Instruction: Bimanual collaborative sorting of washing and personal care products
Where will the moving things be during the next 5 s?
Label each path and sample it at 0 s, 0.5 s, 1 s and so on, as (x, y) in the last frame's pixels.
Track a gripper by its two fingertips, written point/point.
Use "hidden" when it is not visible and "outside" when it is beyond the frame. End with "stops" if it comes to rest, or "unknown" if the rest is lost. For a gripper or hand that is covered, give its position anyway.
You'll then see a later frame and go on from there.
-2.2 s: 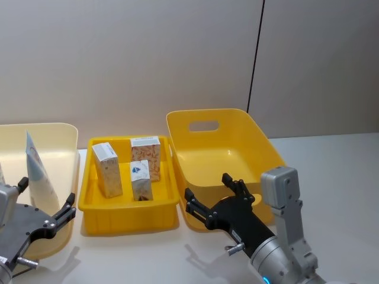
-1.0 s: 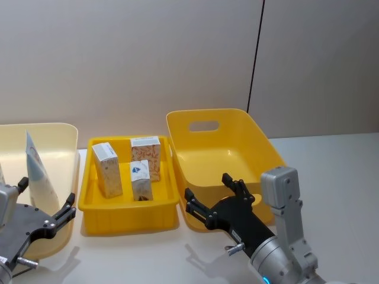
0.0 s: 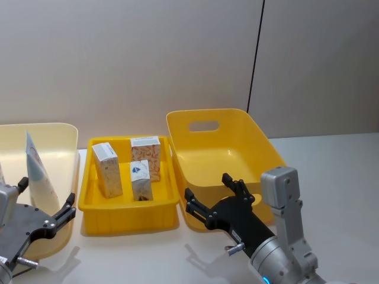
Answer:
robot's right gripper: (187, 193)/(223, 177) (187, 193)/(223, 177) (185, 192)/(221, 176) (173, 171)/(211, 158) (146, 173)/(188, 160) (113, 192)/(154, 177) (115, 191)/(155, 175) (125, 183)/(165, 169) (116, 184)/(155, 170) stops

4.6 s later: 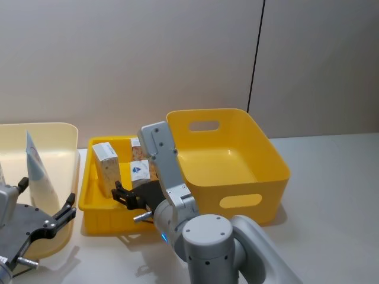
white soap box with blue logo: (141, 181) (141, 181) (141, 181) (140, 180) (139, 179) (134, 162) (133, 114) (146, 69) (194, 59) (219, 91) (207, 128)
robot's right gripper: (119, 185)/(157, 171) (118, 182)/(155, 169) (118, 176)/(153, 164) (126, 171)/(145, 165) (128, 170)/(143, 166) (120, 149)/(135, 144) (111, 98)/(128, 94) (137, 42)/(155, 38) (191, 34)/(209, 30) (213, 77)/(229, 73) (209, 112)/(235, 105)

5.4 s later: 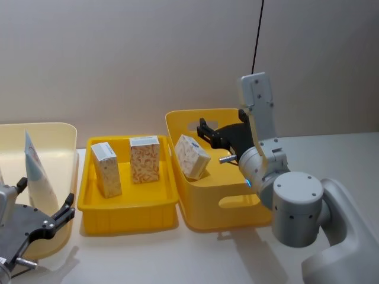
robot's left gripper: (23, 176)/(69, 192) (23, 176)/(69, 192) (17, 165)/(61, 183) (9, 150)/(51, 168) (13, 148)/(53, 166) (13, 149)/(53, 168) (13, 150)/(52, 169) (13, 150)/(52, 169) (15, 151)/(50, 168) (24, 155)/(41, 163) (26, 157)/(38, 163)

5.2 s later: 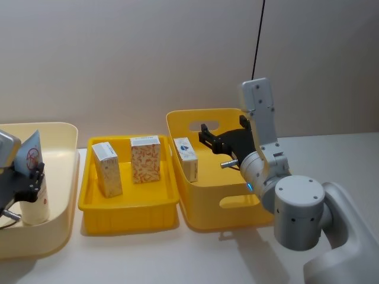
blue and white cleanser tube: (31, 180) (31, 180) (31, 180) (31, 180) (31, 180) (28, 179) (21, 164) (17, 155) (17, 142) (28, 179) (25, 191)
robot's left gripper: (26, 157)/(38, 162) (26, 157)/(38, 163) (26, 157)/(38, 163) (26, 157)/(38, 163) (26, 157)/(38, 163) (26, 155)/(37, 161) (16, 137)/(28, 143) (12, 131)/(25, 137) (9, 116)/(23, 122) (17, 85)/(30, 90) (26, 70)/(39, 75)

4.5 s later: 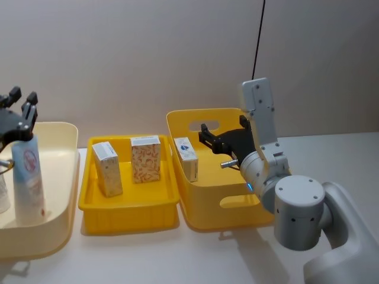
blue and white cleanser tube: (28, 179) (25, 191) (20, 192) (21, 190) (21, 189) (21, 189) (21, 189) (21, 189) (20, 189) (18, 189) (12, 189)
robot's left gripper: (17, 85)/(30, 90) (26, 70)/(39, 75) (27, 68)/(43, 74) (19, 64)/(53, 76) (7, 75)/(53, 92) outside/(42, 121) outside/(37, 144) outside/(27, 160) outside/(19, 166) outside/(9, 166) outside

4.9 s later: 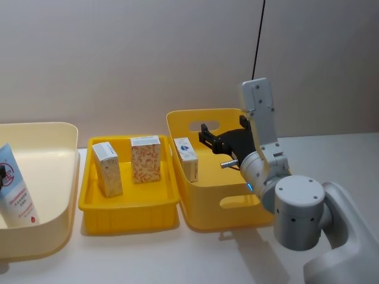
blue and white cleanser tube: (12, 189) (11, 190) (9, 190) (9, 190) (9, 190) (9, 186) (6, 150) (7, 104) (13, 79) (19, 76) (25, 77)
robot's left gripper: outside outside outside outside outside outside outside outside outside outside/(1, 39) (7, 39)/(11, 42)
robot's right gripper: (204, 129)/(241, 119) (204, 128)/(241, 119) (204, 128)/(241, 119) (204, 128)/(241, 119) (204, 128)/(241, 119) (204, 129)/(241, 119) (204, 129)/(241, 119) (196, 125)/(232, 114) (164, 113)/(200, 97) (130, 108)/(164, 86) (120, 122)/(154, 98)

